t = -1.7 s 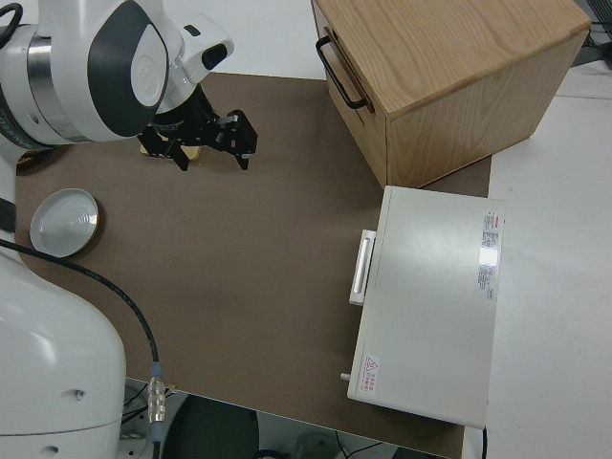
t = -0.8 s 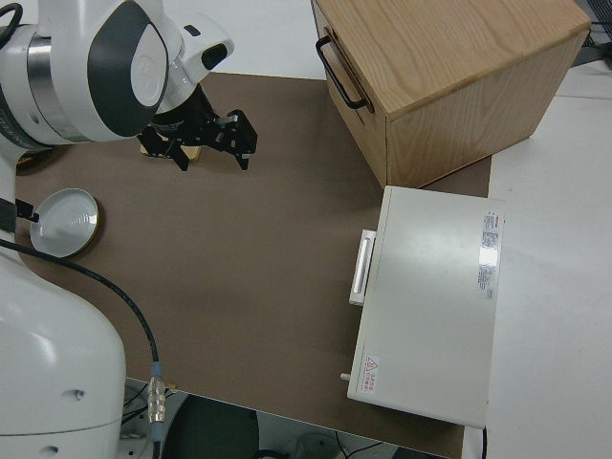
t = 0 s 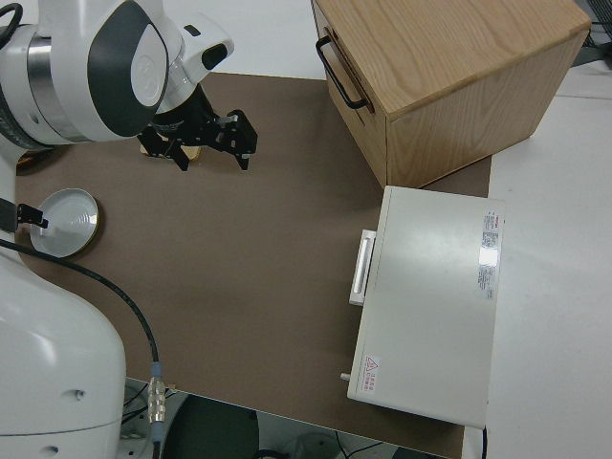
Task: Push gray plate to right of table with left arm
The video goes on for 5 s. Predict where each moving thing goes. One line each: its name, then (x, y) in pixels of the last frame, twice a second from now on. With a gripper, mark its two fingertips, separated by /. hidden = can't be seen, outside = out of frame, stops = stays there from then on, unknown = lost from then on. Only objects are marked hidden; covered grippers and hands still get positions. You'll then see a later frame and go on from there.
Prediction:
gray plate: (64, 223) (68, 224) (73, 224) (85, 227) (115, 233) (143, 235) (175, 234) (203, 234) (222, 237) (235, 240) (247, 242)
left gripper: (46, 225)/(42, 234) (47, 227)/(44, 234) (48, 228)/(46, 234) (58, 232)/(57, 236) (86, 241)/(85, 244) (114, 245)/(113, 248) (146, 246)/(145, 249) (173, 249)/(172, 251) (192, 252)/(190, 255) (205, 255)/(202, 258) (218, 258)/(214, 261)

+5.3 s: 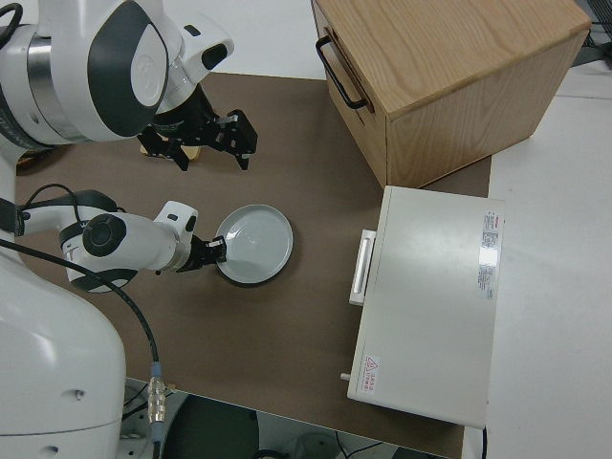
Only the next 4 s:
left gripper: (225, 259)/(221, 263) (211, 240)/(207, 241) (198, 222)/(192, 220) outside outside outside outside outside outside

